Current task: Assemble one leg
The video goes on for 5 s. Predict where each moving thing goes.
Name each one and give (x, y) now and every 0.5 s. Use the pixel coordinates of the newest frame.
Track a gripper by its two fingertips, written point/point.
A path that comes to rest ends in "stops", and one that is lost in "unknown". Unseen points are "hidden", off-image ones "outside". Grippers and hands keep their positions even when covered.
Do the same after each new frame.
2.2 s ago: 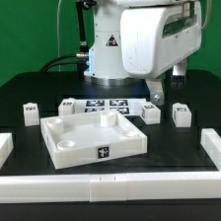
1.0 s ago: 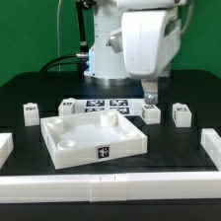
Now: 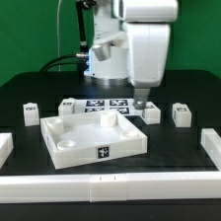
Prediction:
white square tabletop: (92, 137) (92, 137) (92, 137) (92, 137) (92, 137) (90, 138) (85, 139) (88, 140) (125, 146) (154, 152) (162, 152)
gripper: (140, 106)/(135, 94) (115, 106)/(107, 94) (109, 107)/(101, 94) (81, 119)/(77, 104) (83, 127)/(78, 110) (83, 128)/(80, 117) (81, 123)/(81, 121) (83, 124)/(83, 121) (118, 127)/(117, 125) (145, 133)/(145, 131) (157, 133)/(156, 131)

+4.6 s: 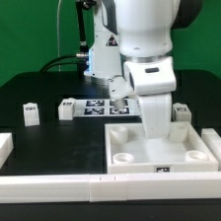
white square tabletop: (159, 153) (163, 152) (167, 152) stops
gripper: (150, 133)/(150, 131) (157, 135)/(156, 130) (159, 141)/(154, 124) (159, 140)/(154, 123) (153, 108)/(151, 95) (148, 110)/(155, 97) (143, 107)/(169, 99) (157, 104)/(188, 100) (169, 103)/(199, 100) (166, 100)/(195, 96) (172, 98)/(202, 94)

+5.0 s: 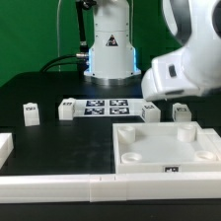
white table leg with tags: (182, 115) (182, 115) (182, 115) (185, 115) (188, 102) (190, 86) (189, 86) (186, 86) (187, 90) (203, 99) (201, 114)
gripper: (172, 98)/(202, 94) (173, 112)/(202, 107) (172, 115)/(200, 109) (180, 113)/(192, 111) (180, 102)/(193, 99) (183, 84)/(196, 81) (184, 89)/(197, 86) (175, 83)/(190, 81) (176, 88)/(191, 86) (196, 100)/(212, 97) (187, 106)/(203, 104)

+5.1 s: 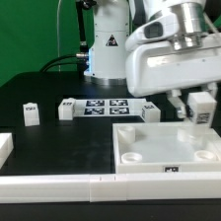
white table leg with tags: (200, 117) (209, 123) (213, 127) (208, 137) (209, 137) (209, 137) (209, 137) (209, 137) (209, 137) (208, 137) (204, 136)
gripper: (189, 116)/(205, 112) (207, 123)/outside (203, 125)/(219, 121) (196, 134)/(214, 131) (197, 136)/(214, 132) (186, 139)/outside (186, 140)/outside (192, 130)/outside (184, 136)/outside (187, 134)/(218, 125) (193, 132)/(212, 127)

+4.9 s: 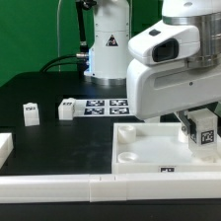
white table leg with tags: (203, 136) (206, 137) (208, 139) (208, 139) (208, 139) (208, 139) (209, 138) (210, 138) (211, 138) (208, 138) (209, 138)
gripper: (193, 132)/(212, 127) (195, 131)/(216, 130) (199, 129)/(217, 134) (201, 129)/(217, 135) (189, 129)/outside (195, 136)/outside (201, 135)/outside (201, 133)/(219, 131) (203, 131)/outside (202, 130)/outside (190, 134)/outside

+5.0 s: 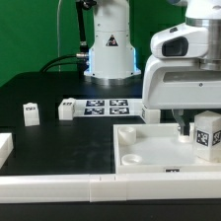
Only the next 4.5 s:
gripper: (190, 134)/outside (195, 140)/outside (200, 140)/(219, 132) (202, 138)/(219, 135) (202, 136)/outside (205, 135)/outside (195, 134)/outside (196, 139)/outside (197, 145)/outside (205, 142)/(219, 138)

